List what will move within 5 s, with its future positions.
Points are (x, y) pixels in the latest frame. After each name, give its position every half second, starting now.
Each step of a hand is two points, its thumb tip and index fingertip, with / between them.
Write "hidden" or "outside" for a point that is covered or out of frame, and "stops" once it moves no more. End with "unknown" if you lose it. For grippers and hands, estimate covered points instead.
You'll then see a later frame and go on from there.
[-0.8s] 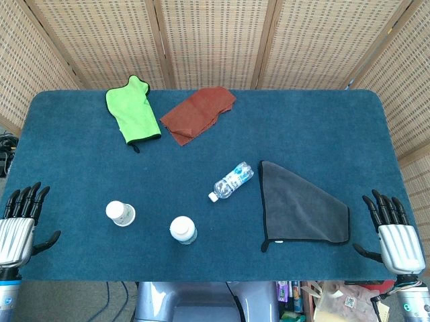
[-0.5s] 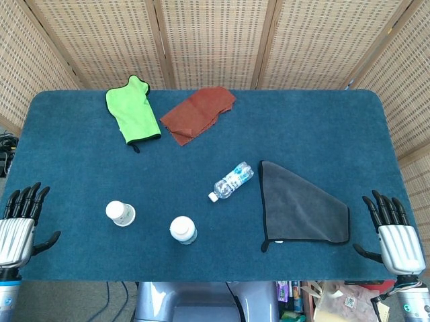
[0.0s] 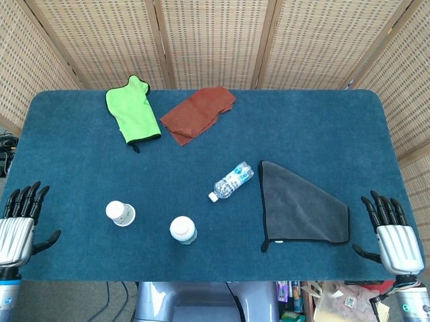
left robot hand: (60, 231)/(48, 187) (64, 230)/(52, 186) (73, 223)/(71, 188) (85, 221)/(89, 189) (98, 221)/(104, 190) (107, 220)/(113, 191) (109, 221)/(116, 193) (112, 221)/(118, 195) (113, 221)/(119, 196) (113, 221)/(118, 198) (112, 218)/(116, 196)
right robot hand: (353, 246)/(362, 197) (355, 245)/(364, 197) (354, 245)/(364, 197) (354, 245)/(364, 197) (356, 244)/(367, 196) (357, 243)/(370, 195) (358, 243)/(372, 195) stops

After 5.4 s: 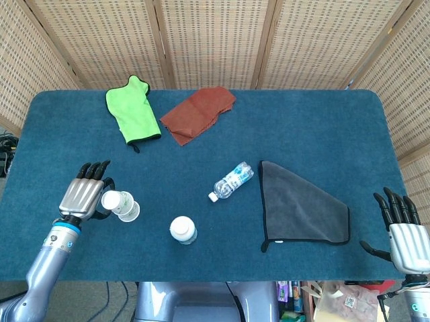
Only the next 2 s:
white paper cup: (118, 202) (99, 190) (81, 194) (81, 202) (86, 207)
left robot hand: (110, 213)/(113, 189) (90, 200)/(93, 177) (73, 203)/(76, 180) (72, 208)/(74, 179) (76, 206)/(77, 162)

